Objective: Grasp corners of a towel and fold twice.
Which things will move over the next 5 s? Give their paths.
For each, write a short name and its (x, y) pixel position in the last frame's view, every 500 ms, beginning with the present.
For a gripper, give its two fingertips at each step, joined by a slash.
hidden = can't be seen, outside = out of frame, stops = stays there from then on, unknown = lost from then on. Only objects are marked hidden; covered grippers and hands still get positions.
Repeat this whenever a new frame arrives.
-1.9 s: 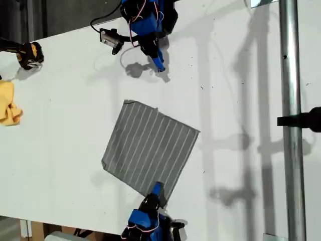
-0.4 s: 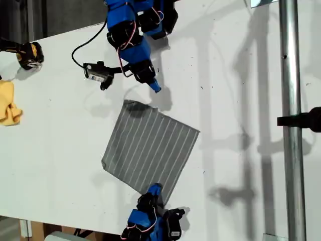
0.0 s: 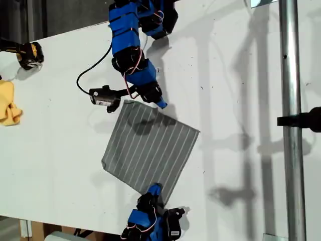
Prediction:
gray striped towel: (149, 149) (149, 149) (149, 149) (149, 149) (149, 149) (149, 149) (149, 148) (149, 146) (149, 144) stops
robot's left gripper: (161, 185)/(161, 185) (161, 185)/(161, 185) (161, 185)/(161, 185) (161, 185)/(161, 185) (161, 185)/(161, 185) (161, 185)/(161, 185) (161, 185)/(161, 185) (161, 185)/(161, 185) (161, 185)/(161, 185) (160, 184)/(160, 184) (155, 190)/(155, 190)
robot's right gripper: (163, 104)/(163, 104) (171, 114)/(171, 114) (173, 116)/(161, 124) (178, 120)/(162, 131) (182, 124)/(168, 133) (184, 129)/(171, 137) (187, 129)/(175, 137) (184, 114)/(172, 121) (184, 110)/(180, 112) (184, 113)/(184, 113) (184, 114)/(184, 114)

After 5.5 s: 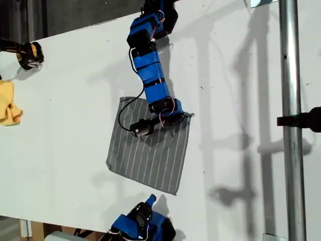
gray striped towel: (149, 143) (149, 143) (149, 143) (149, 143) (149, 143) (149, 143) (150, 143) (154, 143) (157, 143) (147, 141) (138, 139)
robot's left gripper: (157, 198)/(157, 198) (160, 196)/(153, 185) (164, 195)/(157, 183) (172, 198)/(164, 187) (170, 195)/(162, 185) (171, 195)/(163, 185) (171, 193)/(170, 191) (173, 188)/(173, 187) (176, 185)/(175, 185) (156, 177)/(155, 177) (130, 169)/(129, 169)
robot's right gripper: (185, 116)/(184, 116) (185, 116)/(184, 116) (185, 116)/(184, 116) (185, 116)/(184, 116) (184, 116)/(184, 116) (184, 116)/(184, 116) (184, 116)/(184, 116) (184, 118)/(184, 118) (188, 118)/(188, 118) (163, 117)/(163, 117) (129, 110)/(129, 110)

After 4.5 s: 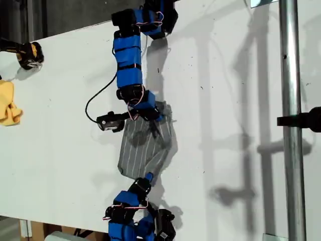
gray striped towel: (146, 141) (138, 139) (133, 138) (129, 137) (129, 137) (132, 136) stops
robot's left gripper: (154, 176)/(153, 176) (128, 169)/(128, 168) (114, 168)/(114, 167) (114, 166)/(113, 166) (122, 170)/(121, 170) (135, 172)/(134, 172) (139, 173)/(139, 172) (129, 177)/(119, 173) (132, 184)/(121, 182) (145, 180)/(138, 179) (148, 179)/(140, 178)
robot's right gripper: (161, 117)/(161, 117) (127, 109)/(127, 109) (113, 103)/(113, 103) (111, 101)/(111, 101) (126, 101)/(126, 101) (135, 101)/(135, 101) (141, 100)/(141, 100) (132, 95)/(120, 99) (126, 74)/(112, 76) (151, 62)/(137, 63) (144, 76)/(129, 75)

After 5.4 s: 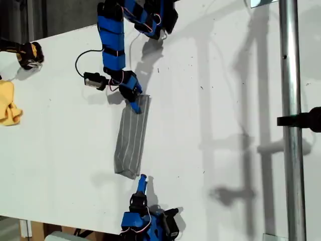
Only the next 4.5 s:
gray striped towel: (132, 136) (134, 127) (136, 112) (138, 100) (137, 105) (137, 112) (135, 117) stops
robot's left gripper: (148, 180)/(140, 178) (149, 181)/(141, 179) (149, 181)/(141, 179) (149, 181)/(141, 179) (149, 181)/(141, 179) (149, 181)/(141, 180) (149, 181)/(141, 180) (149, 181)/(141, 180) (151, 179)/(148, 178) (155, 180)/(154, 180)
robot's right gripper: (139, 94)/(125, 93) (134, 107)/(131, 107) (136, 83)/(136, 83) (141, 66)/(140, 66) (128, 97)/(127, 97) (137, 114)/(136, 114) (129, 122)/(115, 124) (99, 116)/(92, 115) (136, 70)/(136, 70) (153, 64)/(153, 64)

